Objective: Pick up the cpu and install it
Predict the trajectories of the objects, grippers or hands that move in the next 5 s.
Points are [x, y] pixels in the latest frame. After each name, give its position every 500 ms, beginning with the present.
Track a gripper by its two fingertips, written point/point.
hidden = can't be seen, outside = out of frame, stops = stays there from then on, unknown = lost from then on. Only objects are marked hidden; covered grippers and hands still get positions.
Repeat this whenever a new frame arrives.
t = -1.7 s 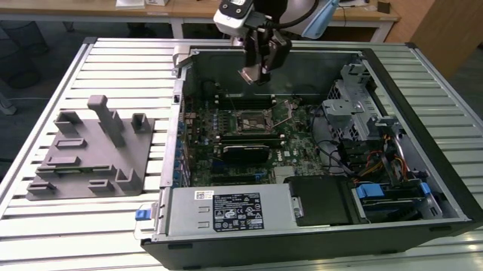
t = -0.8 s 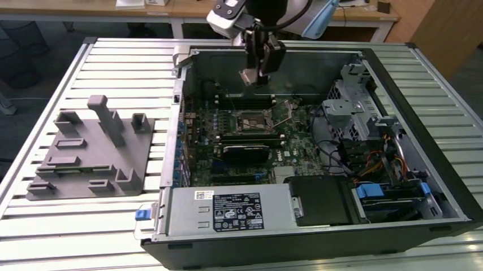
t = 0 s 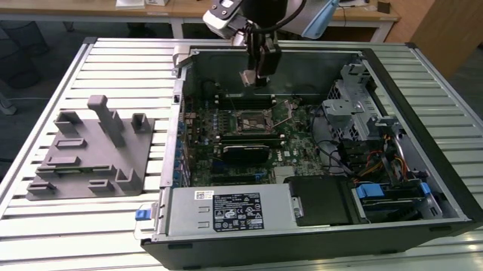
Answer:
square silver CPU: [250, 78] [251, 80] [253, 82] [253, 83] [254, 85] [254, 87] [254, 88] stops
robot gripper: [252, 71]/[259, 86] [254, 73]/[260, 88] [255, 75]/[260, 90] [256, 77]/[260, 92] [257, 78]/[260, 93] [257, 80]/[260, 95] [257, 81]/[260, 96] [257, 82]/[260, 97] stops

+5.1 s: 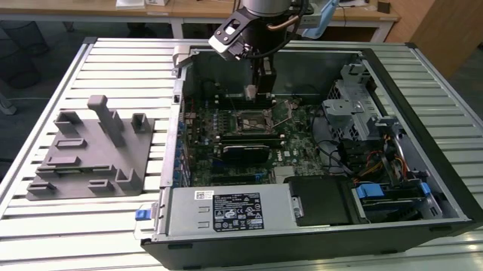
square silver CPU: [254, 92] [254, 93] [254, 94] [254, 96] [254, 98] [254, 100] [254, 101] [253, 104] [253, 106] stops
robot gripper: [257, 85]/[260, 101] [257, 86]/[260, 102] [257, 87]/[260, 103] [257, 89]/[260, 105] [257, 91]/[259, 107] [257, 93]/[259, 109] [257, 95]/[259, 110] [257, 97]/[258, 113] [257, 99]/[258, 115] stops

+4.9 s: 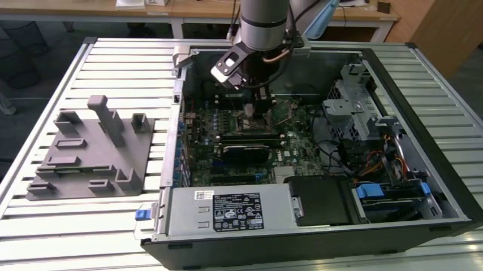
square silver CPU: [253, 109] [252, 112] [252, 113] [252, 115] [252, 116] stops
robot gripper: [257, 102]/[257, 118] [256, 105]/[257, 121] [256, 107]/[257, 122] [256, 108]/[257, 124] [256, 109]/[257, 125] [256, 110]/[257, 126] stops

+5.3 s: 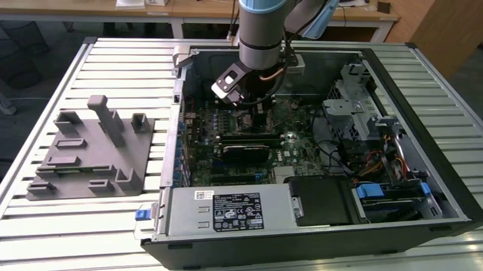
robot gripper: [256, 114]/[257, 128] [256, 114]/[257, 128] [256, 113]/[257, 129] [256, 111]/[257, 128] [256, 109]/[257, 126] [256, 106]/[257, 123] [256, 103]/[257, 120] [256, 101]/[257, 118] [256, 98]/[257, 115] [256, 96]/[257, 112] [257, 93]/[258, 110]

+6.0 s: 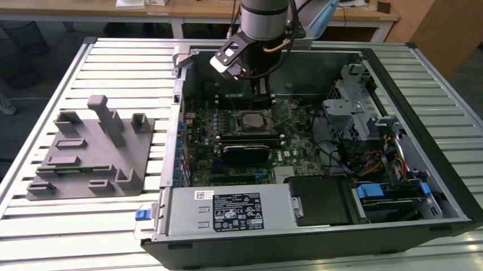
robot gripper: [257, 88]/[259, 105] [258, 85]/[259, 102] [258, 86]/[260, 102] [259, 88]/[260, 103] [263, 91]/[264, 104] [265, 93]/[266, 104] [266, 95]/[267, 104] [267, 97]/[268, 103] [268, 99]/[269, 103] [272, 99]/[273, 102] [277, 98]/[278, 102]

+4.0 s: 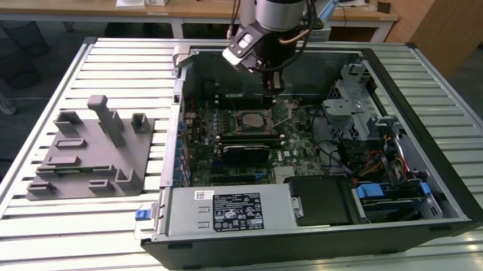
robot gripper: [268, 99]/[269, 103] [272, 99]/[273, 102] [277, 98]/[278, 102] [279, 99]/[280, 102] [281, 99]/[282, 103] [283, 100]/[284, 104] [285, 100]/[286, 104] [287, 101]/[288, 105] [289, 101]/[290, 105] [291, 102]/[292, 106] [293, 102]/[294, 106]

